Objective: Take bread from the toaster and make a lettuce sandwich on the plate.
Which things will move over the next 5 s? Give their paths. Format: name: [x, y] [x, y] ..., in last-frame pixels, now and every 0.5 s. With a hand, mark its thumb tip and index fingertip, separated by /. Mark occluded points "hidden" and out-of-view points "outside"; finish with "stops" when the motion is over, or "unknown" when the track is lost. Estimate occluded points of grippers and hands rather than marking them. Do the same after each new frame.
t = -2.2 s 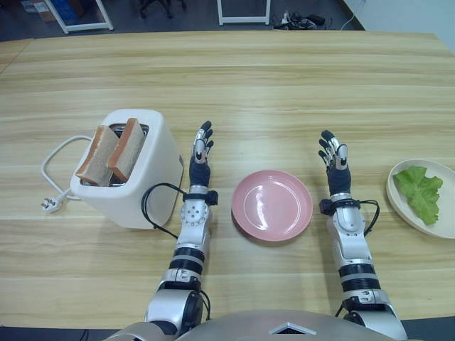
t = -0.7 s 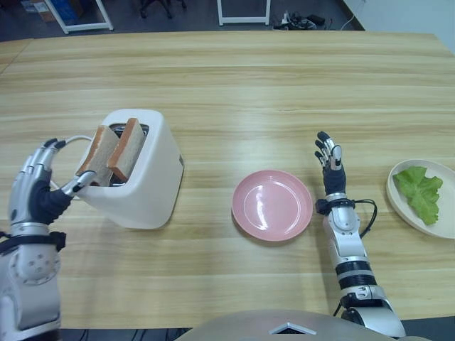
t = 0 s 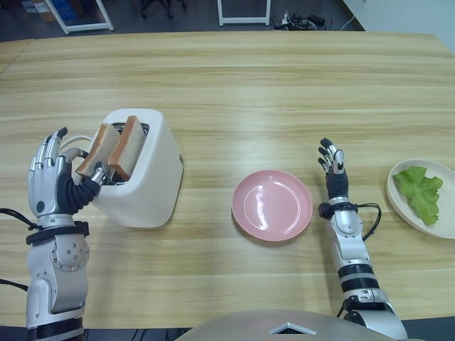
white bread slice: [102, 155] [25, 96] [200, 151] [273, 192] [270, 204] stops
green lettuce leaf: [419, 193] [419, 193] [419, 193] [419, 193] [419, 193] [419, 193] [419, 193] [422, 190] [427, 186] [369, 188] [296, 192]
left robot hand: [102, 170]/[87, 154] outside [249, 161]/[244, 151] [259, 179]/[254, 168] [276, 201]/[272, 158] [255, 192]/[247, 140] [219, 176]/[217, 138] [209, 174]/[213, 141] [212, 176]/[215, 145] [214, 178]/[217, 147] [216, 179]/[219, 149]
right robot hand: [340, 151]/[323, 139] [336, 156]/[321, 148] [344, 152]/[327, 144] [347, 150]/[330, 142] [348, 150]/[330, 142] [385, 141]/[390, 106] [409, 161]/[437, 128] [415, 180]/[440, 161] [424, 181]/[436, 167] [368, 187]/[373, 172] [295, 193]/[295, 178]

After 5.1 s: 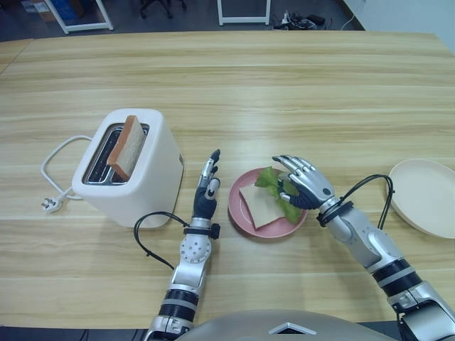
white bread slice: [267, 203] [267, 203] [267, 203] [267, 203] [267, 203] [267, 203] [267, 203] [267, 203] [267, 203] [266, 200] [260, 195]
white bread slice: [129, 150] hidden hidden hidden [129, 150] [122, 98] [247, 153] [257, 172] [265, 186] [267, 189] [263, 186]
green lettuce leaf: [281, 193] [276, 195] [272, 197] [269, 198] [269, 198] [269, 198] [269, 198] [269, 198] [269, 198] [268, 196] hidden
pink plate: [268, 202] [268, 202] [268, 202] [268, 202] [268, 202] [268, 202] [268, 202] [268, 202] [268, 202] [266, 199] [260, 195]
left robot hand: [217, 180]/[219, 150] [213, 173]/[195, 124] [209, 167]/[172, 98] [186, 162]/[145, 101] [136, 160]/[112, 147] [116, 121]/[95, 112] [227, 148]/[218, 140] [239, 163]/[231, 155] [250, 174]/[242, 168] [251, 178]/[245, 171] [246, 179]/[241, 171]
right robot hand: [280, 195]/[279, 179] [309, 169]/[301, 149] [338, 144]/[323, 119] [355, 130]/[335, 105] [355, 134]/[332, 112] [344, 141]/[331, 117] [359, 133]/[349, 111] [355, 137]/[346, 116] [350, 140]/[342, 121] [305, 176]/[308, 134] [267, 225]/[264, 179]

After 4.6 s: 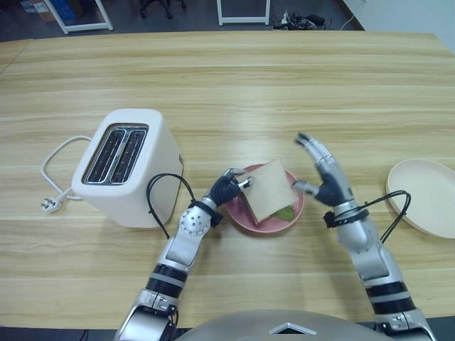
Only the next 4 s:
white bread slice: [265, 199] [258, 194] [252, 193] [263, 195] [272, 197] [273, 197] [268, 183] [269, 162] [270, 148]
white bread slice: [267, 190] [261, 185] [255, 186] [264, 189] [277, 187] [279, 186] [272, 174] [272, 152] [273, 139]
green lettuce leaf: [268, 195] hidden hidden [269, 193] [276, 193] [276, 193] [271, 180] [272, 158] [272, 145]
pink plate: [265, 198] [259, 194] [253, 192] [264, 194] [274, 195] [275, 195] [269, 182] [270, 161] [271, 148]
left robot hand: [252, 179]/[246, 171] [245, 179]/[239, 171] [244, 179]/[228, 163] [236, 173]/[215, 126] [234, 176]/[229, 144] [231, 207]/[232, 190] [238, 217]/[241, 207] [235, 168]/[241, 155] [233, 139]/[242, 124]
right robot hand: [294, 185]/[299, 137] [260, 235]/[255, 189] [251, 237]/[242, 197] [264, 234]/[253, 198] [307, 206]/[292, 174] [308, 228]/[299, 209] [294, 226]/[291, 217] [305, 194]/[302, 165] [312, 175]/[309, 134]

